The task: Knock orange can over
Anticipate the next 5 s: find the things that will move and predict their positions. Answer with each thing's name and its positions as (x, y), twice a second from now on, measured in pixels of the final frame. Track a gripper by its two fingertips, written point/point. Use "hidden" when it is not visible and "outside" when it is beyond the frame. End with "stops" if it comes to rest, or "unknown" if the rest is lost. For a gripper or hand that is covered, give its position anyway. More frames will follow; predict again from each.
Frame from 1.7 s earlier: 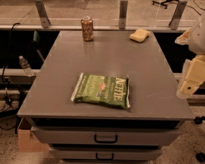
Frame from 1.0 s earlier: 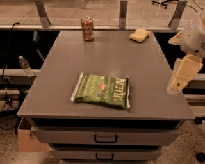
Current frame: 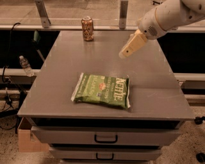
orange soda can: (87, 29) (87, 29) (87, 29) (87, 29) (87, 29) (87, 29) (87, 29) (87, 29) (87, 29) (89, 26) (89, 24)
robot gripper: (121, 56)/(138, 23) (119, 56)/(135, 24) (110, 54)/(127, 25) (100, 48)/(117, 25) (91, 39)/(107, 24) (84, 35)/(98, 24) (80, 34)/(92, 24) (78, 35)/(88, 25) (80, 32)/(86, 26) (82, 29)/(88, 24) (83, 29)/(88, 22)

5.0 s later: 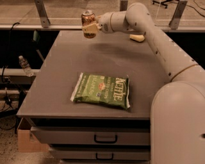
orange soda can: (89, 24) (93, 33) (97, 39) (101, 43) (104, 47) (104, 49) (103, 49) (101, 50) (97, 54) (98, 60) (98, 58)
robot gripper: (83, 29)/(88, 22) (88, 39)/(92, 31) (94, 46)/(95, 36) (100, 51)/(99, 41) (105, 56)/(103, 45) (106, 57)/(103, 46) (105, 57)/(103, 46) (105, 59)/(101, 45) (105, 62)/(99, 40) (108, 65)/(99, 34) (109, 70)/(104, 34)

